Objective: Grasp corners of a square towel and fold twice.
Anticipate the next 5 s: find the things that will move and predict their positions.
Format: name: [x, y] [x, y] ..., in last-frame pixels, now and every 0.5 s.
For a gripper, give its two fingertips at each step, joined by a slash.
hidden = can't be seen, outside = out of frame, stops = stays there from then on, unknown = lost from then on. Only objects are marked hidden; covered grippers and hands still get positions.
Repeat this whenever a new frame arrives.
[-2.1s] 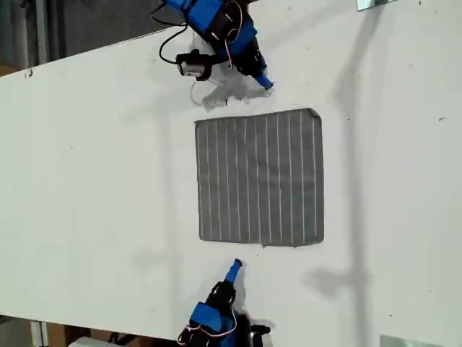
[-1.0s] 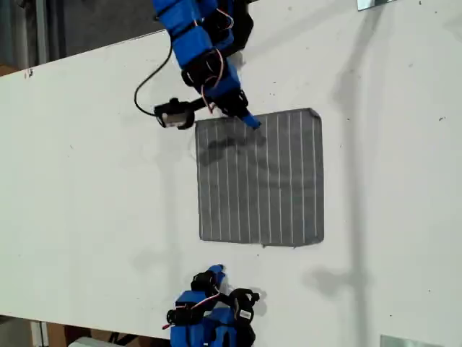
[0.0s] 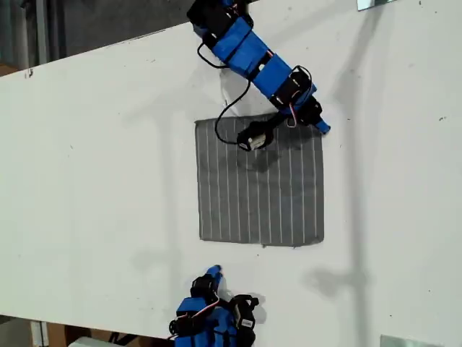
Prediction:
gray striped towel: [261, 179] [258, 177] [258, 176] [258, 176] [258, 176] [258, 176] [258, 176] [258, 176] [251, 180] [242, 186] [240, 187]
left gripper: [218, 266]/[220, 275] [218, 266]/[220, 275] [246, 253]/[247, 261] [286, 234]/[286, 242] [304, 225]/[302, 234] [317, 218]/[313, 229] [319, 217]/[316, 227] [317, 221]/[316, 226] [300, 228]/[299, 231] [275, 236]/[273, 239] [270, 237]/[269, 239]
right gripper: [328, 131]/[310, 114] [313, 125]/[307, 118] [307, 122]/[304, 119] [305, 121]/[303, 118] [306, 121]/[304, 118] [306, 121]/[304, 118] [306, 121]/[304, 118] [306, 121]/[304, 118] [295, 121]/[293, 118] [279, 120]/[277, 117] [271, 136]/[264, 127]

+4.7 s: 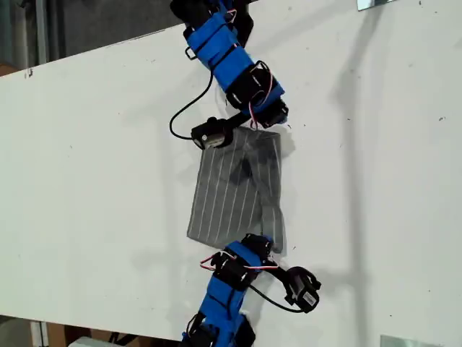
gray striped towel: [240, 188] [240, 187] [238, 184] [239, 178] [243, 174] [246, 172] [251, 168] [262, 166] [272, 165] [266, 162] [258, 161]
left gripper: [269, 239]/[267, 241] [272, 236]/[270, 238] [273, 233]/[272, 235] [274, 231]/[273, 233] [275, 230]/[273, 233] [276, 228]/[275, 231] [275, 227]/[275, 230] [287, 224]/[288, 227] [301, 216]/[302, 219] [281, 207]/[282, 210] [257, 209]/[257, 212]
right gripper: [279, 124]/[276, 119] [264, 147]/[254, 135] [250, 156]/[240, 144] [248, 146]/[246, 142] [258, 137]/[256, 134] [271, 127]/[270, 124] [293, 120]/[292, 117] [315, 115]/[314, 112] [325, 119]/[324, 115] [304, 125]/[304, 122] [275, 116]/[274, 113]

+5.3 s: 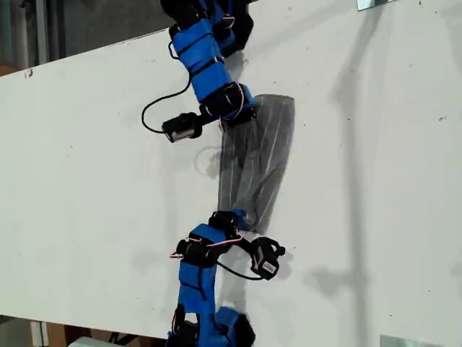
gray striped towel: [254, 160] [246, 163] [239, 167] [237, 174] [235, 181] [233, 184] [231, 186] [230, 178] [231, 163] [235, 145] [236, 158]
left gripper: [242, 212]/[243, 215] [225, 214]/[226, 217] [210, 217]/[210, 220] [206, 225]/[206, 228] [204, 230]/[203, 236] [205, 226]/[203, 242] [206, 224]/[203, 248] [207, 236]/[206, 259] [209, 244]/[210, 266] [212, 242]/[213, 263] [212, 242]/[214, 262]
right gripper: [258, 111]/[257, 108] [237, 116]/[237, 112] [221, 120]/[221, 116] [231, 119]/[231, 115] [241, 123]/[238, 115] [249, 142]/[239, 120] [255, 155]/[241, 124] [253, 133]/[247, 118] [252, 107]/[252, 103] [247, 96]/[246, 92] [232, 143]/[233, 140]

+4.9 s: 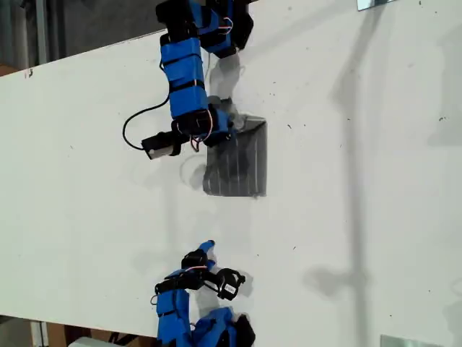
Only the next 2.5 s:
gray striped towel: [235, 154] [236, 166] [235, 168] stops
left gripper: [212, 242]/[214, 262] [212, 242]/[214, 262] [212, 242]/[214, 262] [213, 244]/[215, 264] [217, 251]/[221, 270] [220, 255]/[225, 271]
right gripper: [232, 129]/[232, 125] [237, 175]/[236, 172] [244, 177]/[235, 169] [230, 143]/[225, 129] [242, 117]/[241, 100] [240, 107]/[244, 87]

